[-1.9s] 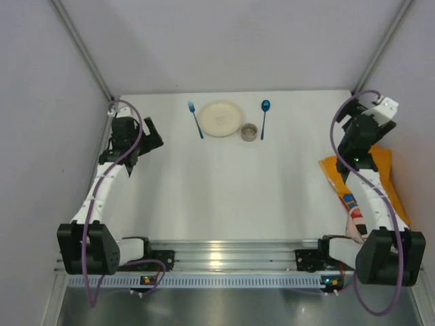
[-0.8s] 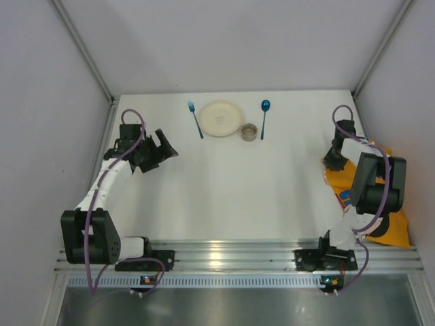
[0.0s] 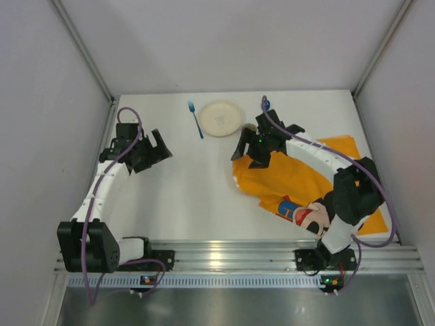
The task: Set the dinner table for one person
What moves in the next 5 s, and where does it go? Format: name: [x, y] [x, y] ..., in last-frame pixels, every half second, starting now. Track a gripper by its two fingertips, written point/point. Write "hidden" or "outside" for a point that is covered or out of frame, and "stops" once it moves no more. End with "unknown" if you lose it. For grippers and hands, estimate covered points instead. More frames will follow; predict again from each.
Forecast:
orange Mickey Mouse placemat: [315, 187] [311, 187] [309, 187] [309, 187] [308, 187] [278, 197] [260, 204] [257, 203] [249, 197] [240, 194] [235, 194]
robot's left gripper: [152, 165]/[172, 155] [202, 185]/[224, 188] [253, 204]/[273, 215] [256, 197]/[274, 209] [265, 203]/[265, 203] [217, 218]/[217, 218] [170, 219]/[197, 218] [184, 195]/[207, 197] [174, 179]/[195, 181] [169, 181]/[190, 180] [160, 186]/[182, 181]
robot's right gripper: [233, 159]/[249, 167] [262, 155]/[284, 163] [302, 172]/[323, 185] [304, 178]/[325, 191] [304, 179]/[326, 192] [302, 169]/[323, 182] [293, 167]/[313, 180] [284, 165]/[304, 176] [268, 135]/[286, 146] [248, 128]/[263, 135] [252, 128]/[260, 131]

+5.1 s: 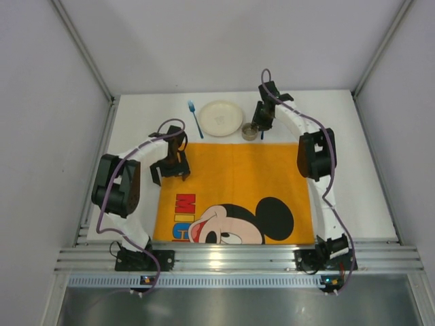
cream plate: [221, 118] [218, 117] [218, 117] [218, 117] [219, 117] [220, 118] [212, 140] [206, 176] [205, 190] [206, 191] [218, 207]
small metal cup: [249, 132] [254, 127] [282, 147] [280, 161] stops
robot's left gripper: [160, 186]/[182, 181] [148, 174]/[170, 170] [166, 140]/[187, 134] [180, 123]/[199, 117] [193, 126]/[202, 123] [200, 118]/[200, 118] [184, 141]/[184, 141] [180, 178]/[180, 178] [180, 193]/[180, 193] [180, 194]/[180, 194] [193, 207]/[194, 207]
robot's right gripper: [252, 128]/[257, 130] [261, 127]/[261, 127] [291, 145]/[291, 145] [278, 162]/[296, 167] [285, 148]/[306, 154] [275, 127]/[294, 133] [255, 119]/[267, 122] [257, 125]/[262, 126] [266, 123]/[270, 124] [268, 113]/[274, 114] [269, 120]/[275, 120]

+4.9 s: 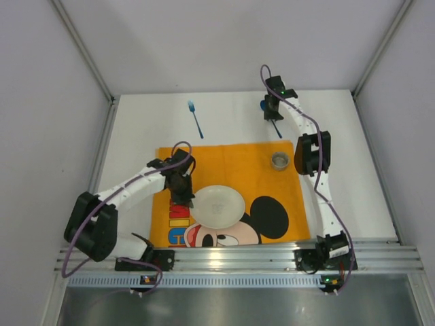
blue spoon: [271, 118] [270, 117] [271, 113] [273, 143] [267, 196] [265, 200] [263, 203] stops
blue fork: [196, 120] [196, 120] [196, 120] [196, 120] [196, 119] [195, 116] [195, 115] [191, 113] [181, 112] [181, 193] [184, 201]
robot's left gripper: [192, 206]/[192, 206] [187, 209]/[204, 207] [187, 182]/[209, 180] [174, 151]/[194, 146] [183, 130]/[202, 128] [187, 124]/[201, 122] [192, 115]/[199, 114] [194, 113]/[194, 113] [181, 113]/[181, 113] [181, 193]/[181, 193] [171, 190]/[189, 186]
robot's right gripper: [269, 120]/[275, 120] [270, 118]/[271, 118] [273, 114]/[273, 114] [282, 123]/[283, 123] [268, 195]/[268, 195] [265, 201]/[265, 201] [257, 198]/[267, 198] [253, 199]/[277, 197] [249, 158]/[273, 155] [260, 152]/[285, 151] [272, 155]/[297, 157]

